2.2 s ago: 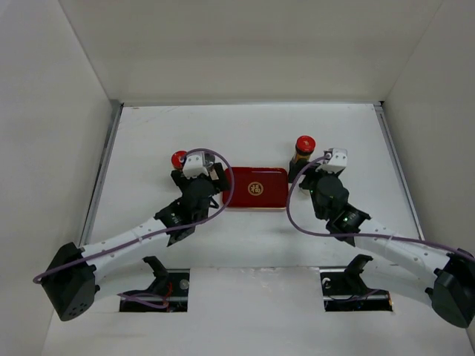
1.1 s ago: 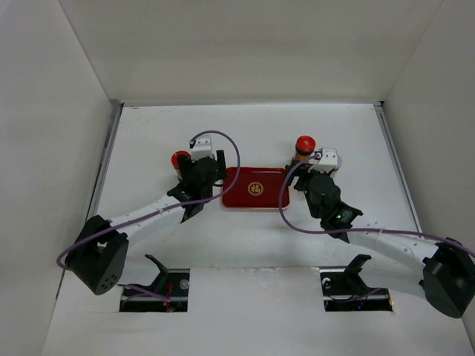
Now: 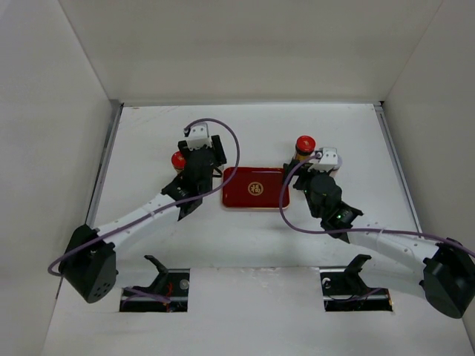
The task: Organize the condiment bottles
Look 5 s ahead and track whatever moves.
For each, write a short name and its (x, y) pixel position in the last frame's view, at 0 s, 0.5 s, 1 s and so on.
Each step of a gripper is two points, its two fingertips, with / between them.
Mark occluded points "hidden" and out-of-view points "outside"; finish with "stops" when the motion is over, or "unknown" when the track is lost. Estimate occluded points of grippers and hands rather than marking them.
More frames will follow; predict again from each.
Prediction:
red-lidded sauce jar: (183, 167) (183, 167) (183, 167) (183, 167) (183, 167) hidden hidden (213, 190) (232, 186) stops
robot's left gripper: (199, 146)/(216, 144) (219, 156)/(236, 157) (224, 158)/(241, 158) (194, 154)/(222, 150) (167, 170)/(192, 161) (170, 167)/(187, 160) (183, 187)/(201, 184) (205, 187)/(224, 188) (224, 178)/(243, 180) (224, 183)/(243, 185) (214, 173)/(242, 172)
robot's right gripper: (285, 163)/(308, 164) (288, 161)/(311, 163) (288, 161)/(312, 162) (288, 161)/(312, 162) (286, 162)/(311, 163) (285, 163)/(310, 164) (285, 163)/(310, 164) (285, 163)/(310, 165) (286, 162)/(311, 164) (294, 160)/(313, 162) (297, 137)/(323, 140)

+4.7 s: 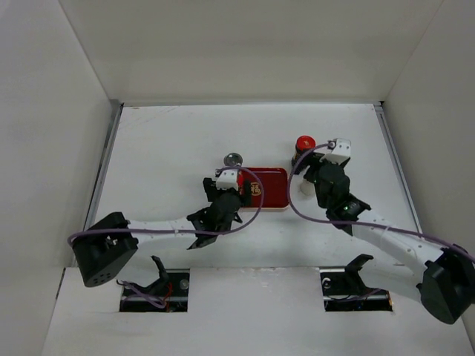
red-lidded sauce jar: (302, 153) (302, 153) (302, 153) (279, 160) (261, 167) (259, 167) stops
black-capped white shaker: (311, 182) (311, 182) (311, 182) hidden hidden hidden hidden (305, 183) (274, 187) (258, 189) (257, 189)
robot's left gripper: (221, 182)/(246, 184) (207, 174)/(235, 173) (201, 175)/(228, 173) (195, 174)/(223, 171) (196, 175)/(223, 172) (198, 177)/(225, 174) stops
robot's right gripper: (298, 154)/(323, 158) (295, 142)/(320, 144) (295, 146)/(314, 147) (274, 142)/(293, 140) (252, 165)/(270, 160) (255, 154)/(280, 151) (307, 164)/(332, 169) (303, 173)/(320, 175) (258, 184)/(275, 181) (246, 181)/(268, 178) (313, 148)/(337, 157)

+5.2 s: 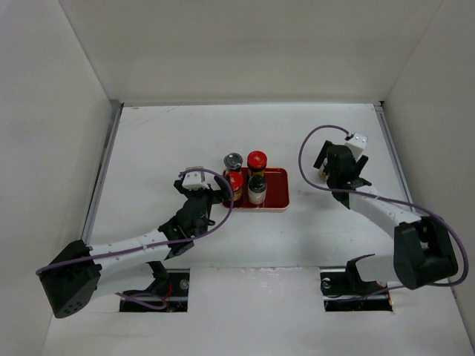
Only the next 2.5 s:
small jar with gray lid: (330, 167) (314, 171) (295, 177) (277, 182) stops
robot's left gripper: (200, 177)/(227, 174) (201, 177)/(228, 175) (200, 177)/(227, 174) (198, 176)/(225, 173) (187, 172)/(214, 167) (176, 184)/(201, 174)
robot's right gripper: (324, 158)/(348, 167) (324, 156)/(340, 163) (283, 163)/(301, 164) (268, 176)/(285, 175) (276, 157)/(302, 160) (314, 165)/(337, 174)

